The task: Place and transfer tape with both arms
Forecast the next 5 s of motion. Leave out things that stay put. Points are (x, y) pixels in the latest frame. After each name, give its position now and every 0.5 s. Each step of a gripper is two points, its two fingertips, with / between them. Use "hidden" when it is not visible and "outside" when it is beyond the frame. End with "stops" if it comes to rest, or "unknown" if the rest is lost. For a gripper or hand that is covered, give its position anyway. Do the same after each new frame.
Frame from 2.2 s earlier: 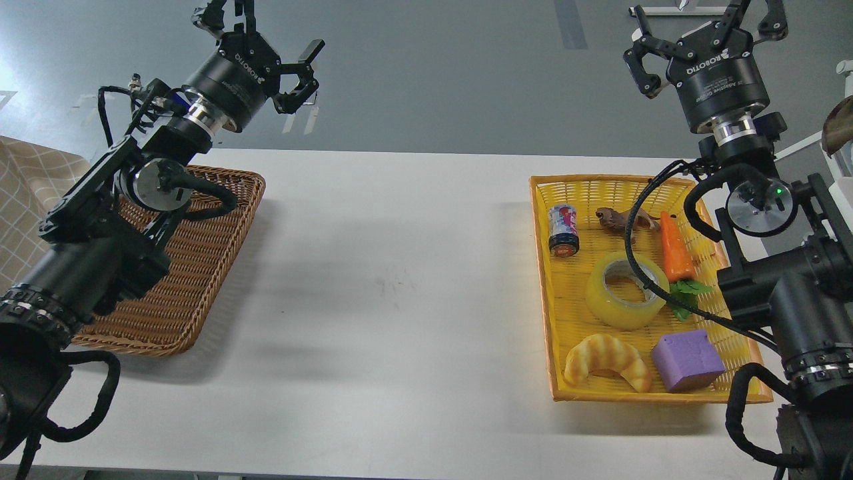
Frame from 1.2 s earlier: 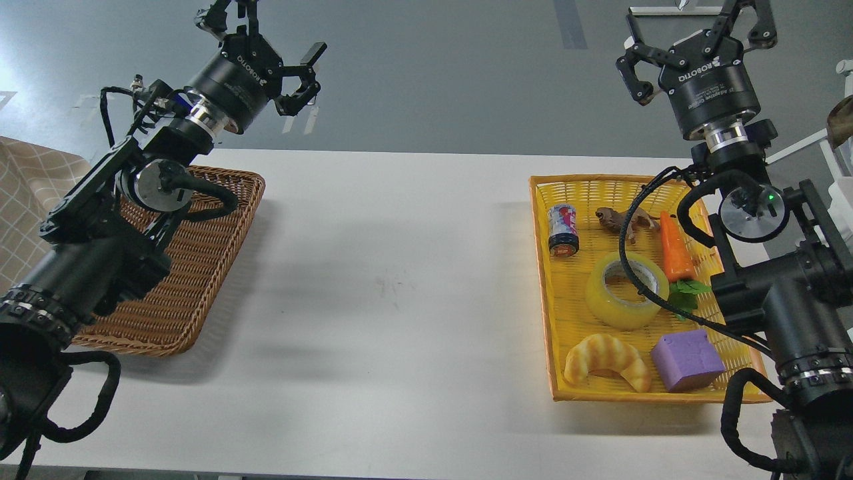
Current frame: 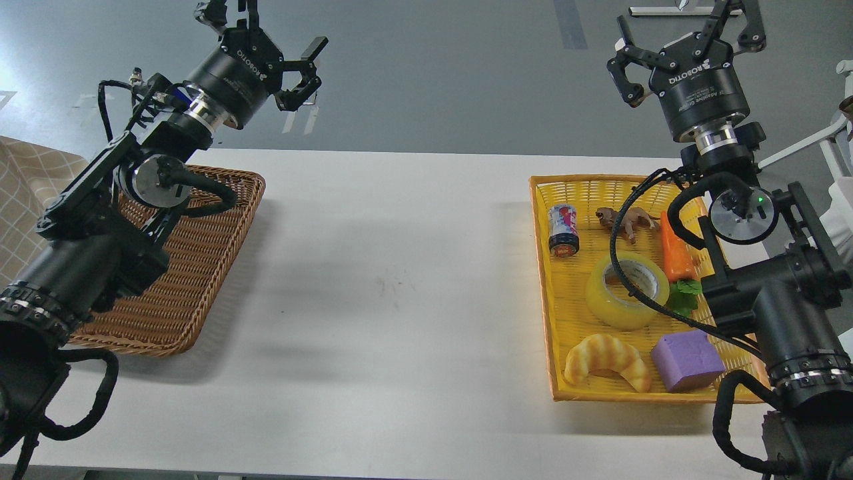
robot's right gripper: outside/(628, 13) outside/(625, 12) outside/(624, 12) outside/(624, 12) outside/(623, 10) outside/(603, 24) outside/(629, 45) (703, 17)/(681, 83) (724, 56)/(731, 105) (752, 76)/(781, 111) (773, 114)/(824, 130)

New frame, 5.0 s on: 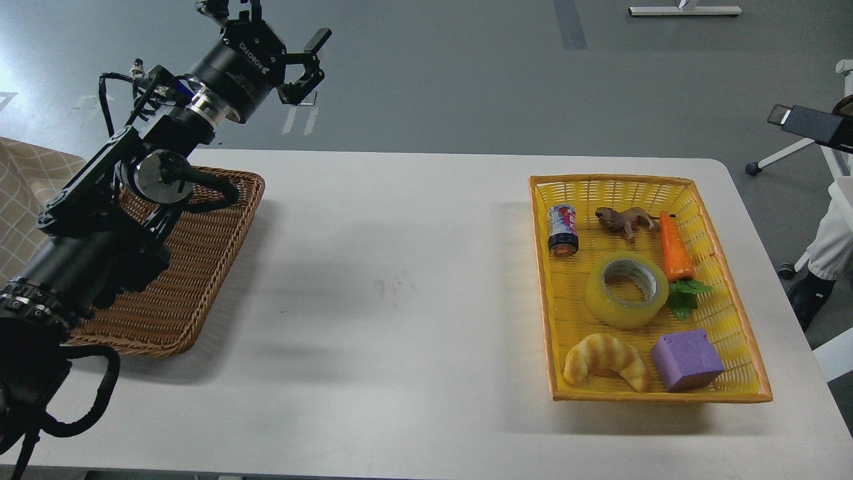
yellow tape roll: (628, 291) (628, 291) (628, 291) (628, 291) (628, 291) (628, 291) (628, 291) (625, 291) (620, 282) (618, 245) (603, 180)
robot's right gripper: (773, 115)/(825, 131) (768, 160)/(820, 174) (712, 220)/(763, 226) (662, 239)/(712, 233) (638, 262)/(682, 251) (627, 268)/(667, 256) (621, 272)/(659, 261) (615, 276)/(644, 268) (629, 276)/(634, 274) (641, 235)/(641, 235) (629, 158)/(629, 158)

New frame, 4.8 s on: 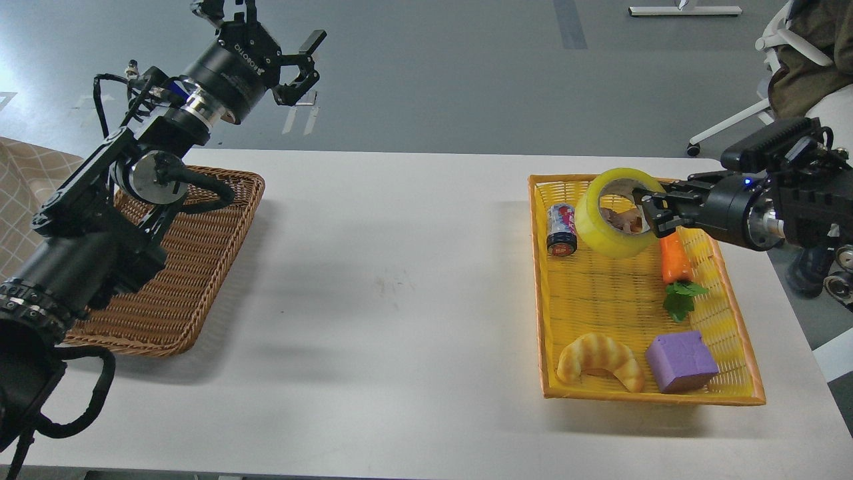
yellow tape roll: (620, 213) (553, 178) (475, 175) (418, 209) (411, 245) (425, 247) (427, 266) (431, 278) (433, 283) stops
robot's right gripper: (639, 187)/(639, 187) (575, 150)/(575, 150) (491, 153)/(491, 153) (432, 190)/(433, 190) (422, 226)/(423, 225) (438, 230)/(439, 229) (439, 249)/(442, 247) (441, 262)/(446, 258) (441, 269)/(450, 262) (435, 278)/(460, 260) (413, 273)/(452, 244)

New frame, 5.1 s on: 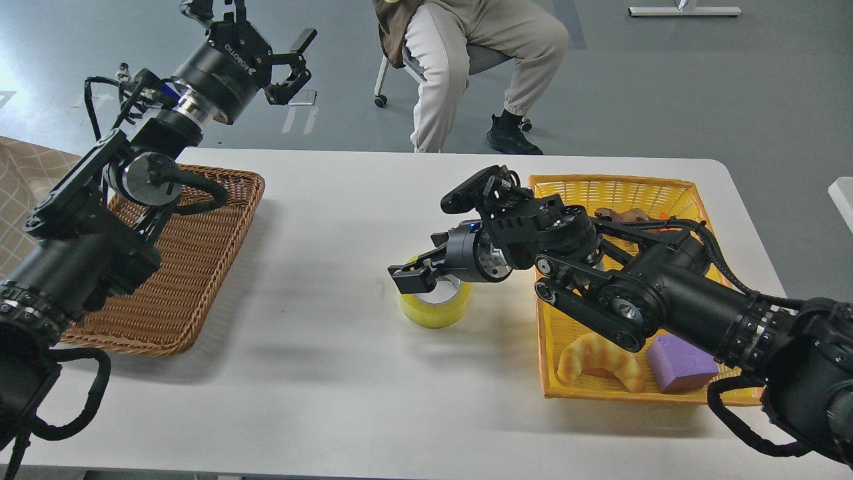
robot's left gripper: outside/(308, 26) outside/(304, 27) outside/(303, 28) outside/(295, 25) outside/(317, 45) (373, 86)/(344, 107) (386, 194)/(343, 172) (421, 225)/(377, 199) (426, 248)/(383, 224) (445, 266)/(402, 242) (439, 278)/(401, 257)
robot's right gripper: (406, 273)/(445, 244) (424, 217)/(466, 194) (547, 35)/(561, 73) outside outside/(684, 5) (779, 19)/(697, 61) (789, 61)/(709, 97) (786, 76)/(709, 111) stops

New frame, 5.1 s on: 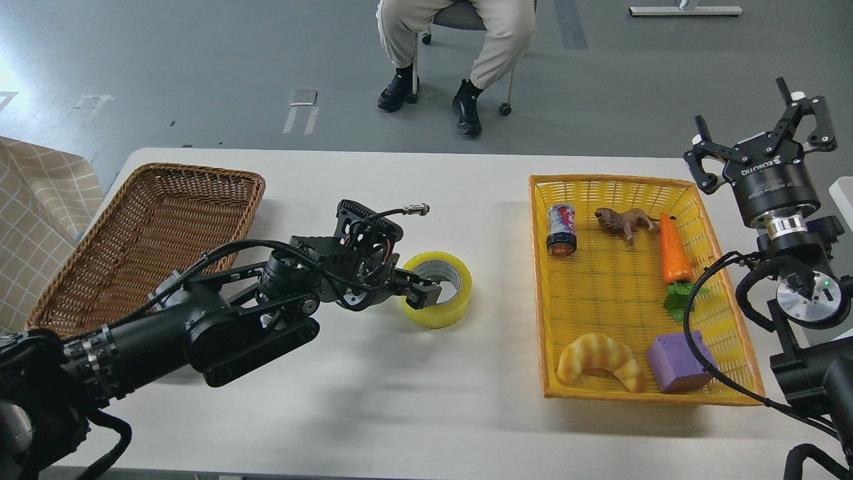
yellow tape roll: (435, 289) (427, 291) (395, 242) (342, 148) (235, 152) (170, 210) (149, 252) stops
robot's left gripper: (437, 281)/(402, 261) (416, 278)/(416, 278) (404, 232)/(404, 232) (324, 132)/(324, 132) (198, 146)/(198, 146) (147, 206)/(147, 206) (128, 246)/(114, 245) (159, 240)/(114, 239) (217, 92)/(183, 123) outside/(287, 41) outside/(294, 30)
robot's right gripper: (782, 80)/(705, 114) (779, 83)/(703, 116) (773, 84)/(698, 116) (761, 86)/(687, 117) (752, 89)/(679, 120) (747, 93)/(675, 124) (747, 96)/(675, 127) (749, 96)/(676, 126) (751, 88)/(678, 120) (786, 37)/(706, 77) outside/(689, 16)

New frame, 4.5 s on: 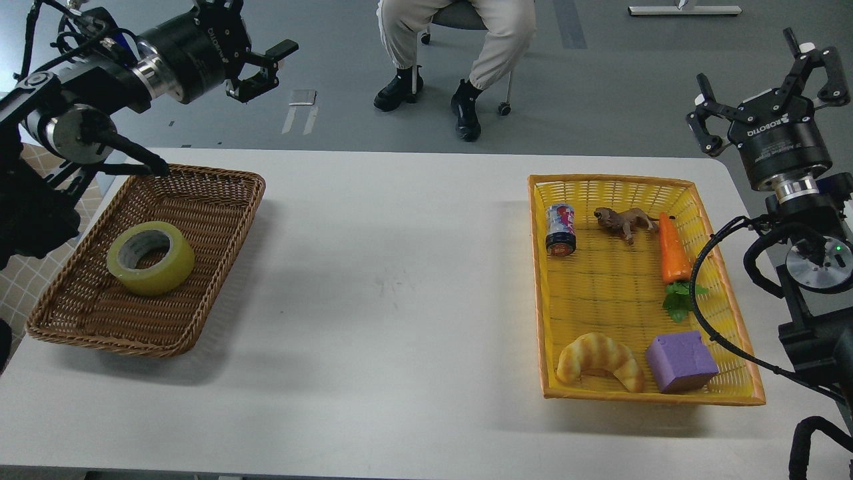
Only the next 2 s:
robot's left gripper: outside/(293, 36) outside/(294, 28) outside/(329, 31) outside/(332, 37) unknown
robot's right gripper: (791, 26)/(709, 68) outside/(685, 14) outside/(662, 4) outside unknown

